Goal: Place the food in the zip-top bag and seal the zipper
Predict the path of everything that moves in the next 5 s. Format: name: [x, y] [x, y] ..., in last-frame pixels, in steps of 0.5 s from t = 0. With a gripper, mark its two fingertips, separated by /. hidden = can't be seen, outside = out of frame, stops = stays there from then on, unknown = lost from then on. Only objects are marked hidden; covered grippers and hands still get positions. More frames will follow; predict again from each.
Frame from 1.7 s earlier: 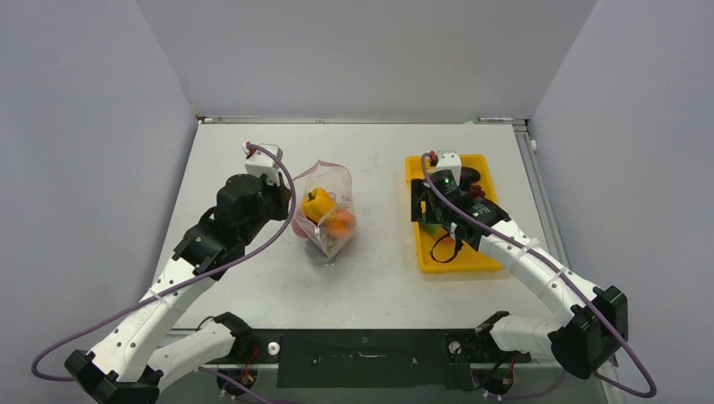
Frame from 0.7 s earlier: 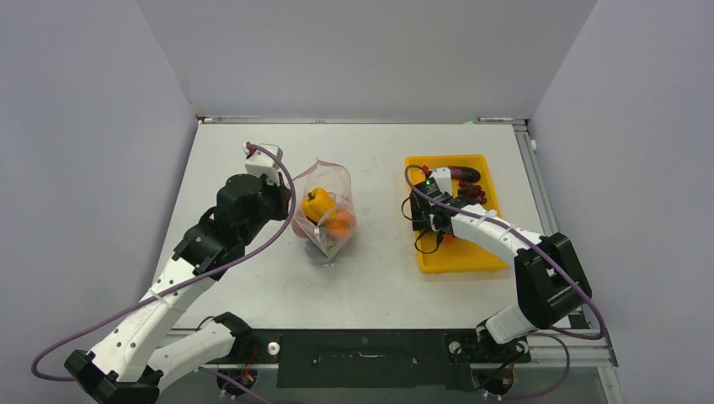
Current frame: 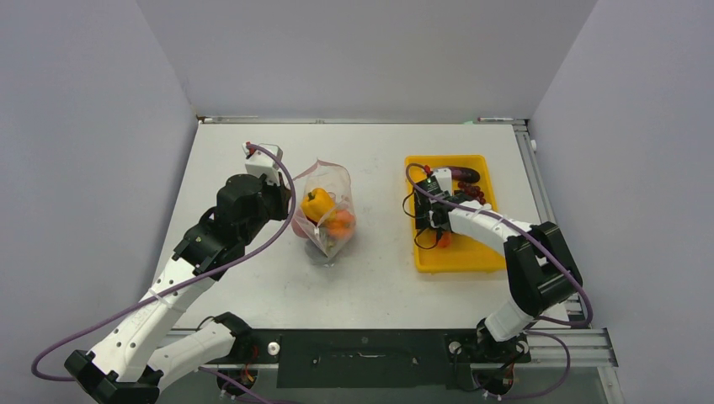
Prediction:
green and orange mango: [436, 231] [427, 213] [412, 188] [376, 176] [345, 166] [327, 167] [322, 182] [323, 200] [327, 217] [333, 229] [334, 229]
robot's right gripper: [427, 222]/[449, 221] [429, 214]/[446, 214] [403, 178]/[421, 177] [364, 169]/[379, 164] [335, 164]/[349, 156] [313, 161]/[327, 152] [314, 181]/[327, 173] [313, 198]/[326, 187] [312, 219]/[329, 201] [321, 207]/[342, 187] [336, 183]/[358, 174]

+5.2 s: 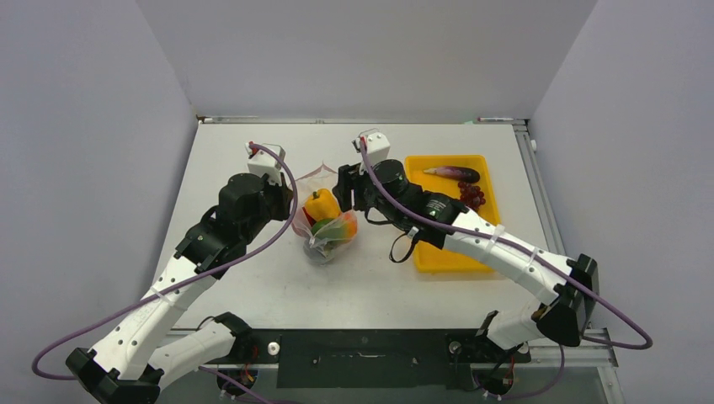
clear zip-top bag: [325, 214] [318, 202] [308, 208] [317, 220] [328, 204] [328, 213] [328, 214] stops
yellow bell pepper: [322, 205] [319, 193] [304, 199] [316, 211] [332, 193] [329, 203] [329, 205] stops
red pepper: [310, 218] [305, 207] [287, 220] [295, 233] [316, 211] [314, 220] stops
robot's left gripper: [292, 192]/[292, 192] [290, 190]/[290, 190] [277, 182]/[277, 182] [292, 202]/[292, 202] [286, 187]/[286, 187] [289, 192]/[289, 192] [293, 194]/[293, 194] stops
robot's right gripper: [333, 190]/[350, 183] [339, 185]/[339, 185] [342, 178]/[342, 178] [346, 193]/[346, 193] [352, 173]/[352, 173] [354, 181]/[355, 181] [354, 174]/[376, 168] [408, 160]/[441, 161] [442, 174]/[475, 182] [455, 188]/[483, 201] [456, 193]/[482, 208]

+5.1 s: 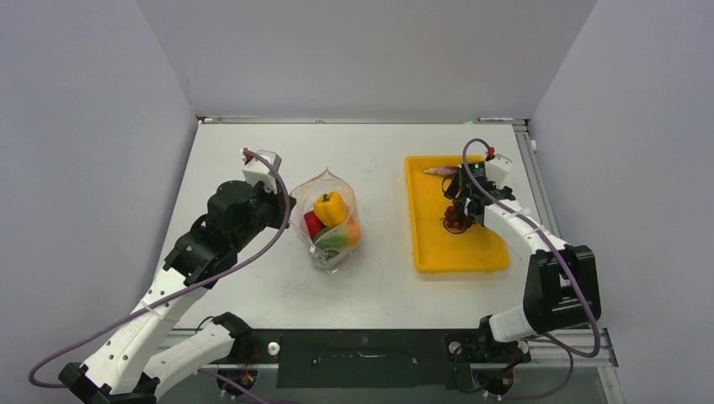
bunch of dark red grapes: [464, 205] [463, 206] [461, 206] [459, 203] [459, 185] [439, 169] [403, 155] [365, 162] [317, 184] [315, 183] [315, 197]
robot's right gripper: [455, 193]/[481, 208] [449, 202]/[473, 215] [454, 204]/[467, 212] [460, 205]/[463, 206] [466, 185]/[470, 187] [443, 164]/[447, 165] [403, 156]/[407, 155] [372, 163]/[375, 160] [322, 189]/[325, 185] [319, 184]/[322, 181] [319, 201]/[322, 197]

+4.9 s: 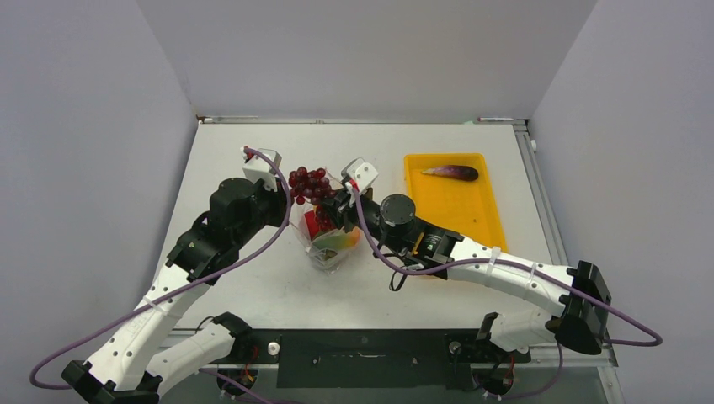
green and orange mango: [338, 238] [337, 241] [337, 244] [337, 246] [337, 246] [337, 246] [339, 244] [343, 240] [347, 236] [352, 233] [355, 231]
bunch of dark red grapes: [315, 194] [317, 203] [319, 210] [320, 214] [321, 214] [321, 214] [323, 214] [321, 213] [319, 212] [323, 212] [325, 210]
yellow bell pepper: [330, 211] [331, 213] [331, 214] [331, 214] [331, 214] [331, 214] [336, 212] [340, 208] [343, 205] [350, 203] [351, 200]
robot's left gripper: [293, 198]/[293, 198] [293, 198]/[293, 198] [293, 199]/[293, 199] [293, 199]/[293, 199] [293, 199]/[293, 199] [293, 199]/[293, 199] [294, 199]/[294, 199] [292, 196]/[292, 196] [292, 191]/[292, 191] [305, 208]/[305, 208] [297, 185]/[297, 185]
robot's right gripper: [318, 199]/[322, 196] [326, 214]/[330, 210] [322, 227]/[339, 208] [324, 208]/[340, 195] [341, 207]/[355, 200] [341, 211]/[353, 207] [348, 208]/[348, 208] [353, 188]/[353, 188] [356, 182]/[357, 182] [360, 194]/[360, 194] [365, 175]/[366, 175]

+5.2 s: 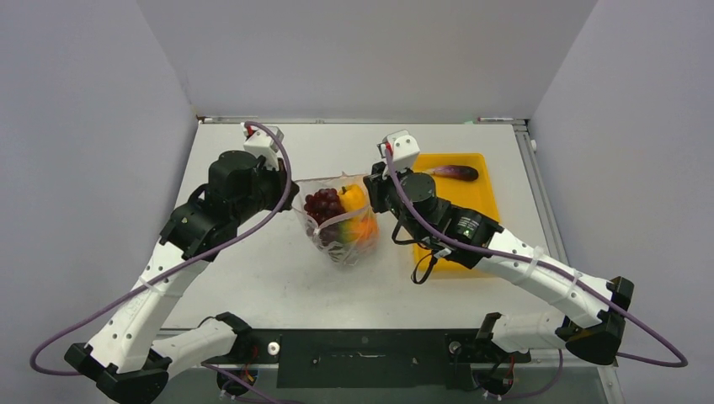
robot's left gripper: [297, 187]/[297, 187] [303, 195]/[303, 195] [299, 201]/[299, 201] stops
robot's right gripper: [366, 177]/[366, 177] [369, 181]/[371, 180] [364, 162]/[391, 156] [403, 142]/[439, 147] [428, 146]/[457, 163] [451, 151]/[470, 175] [460, 162]/[469, 185] [460, 167]/[464, 187] [460, 162]/[462, 182] [461, 162]/[463, 180] [461, 166]/[462, 176]

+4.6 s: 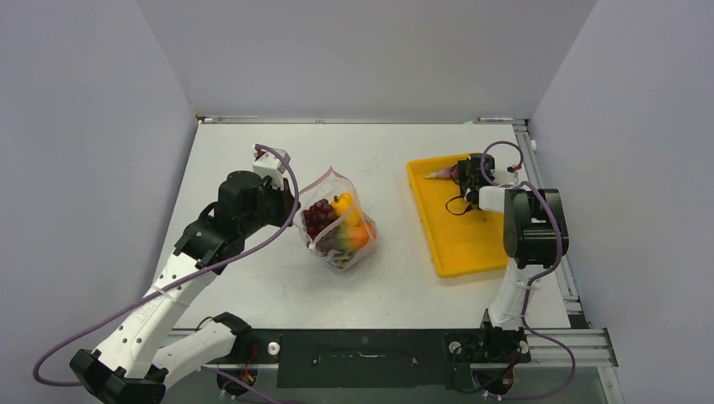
purple eggplant: [455, 173] [455, 172] [456, 164] [455, 142] [433, 127] [381, 126] [336, 151] [324, 183] [324, 209] [322, 221] [320, 228]
robot's right gripper: [462, 164]/[463, 179] [460, 166]/[462, 176] [465, 157]/[468, 167] [464, 131]/[470, 140] [438, 117]/[446, 122] [380, 113]/[388, 112] [326, 150]/[336, 144] [314, 185]/[324, 175] [316, 216]/[325, 206] [318, 222]/[334, 207] [315, 207]/[332, 191]

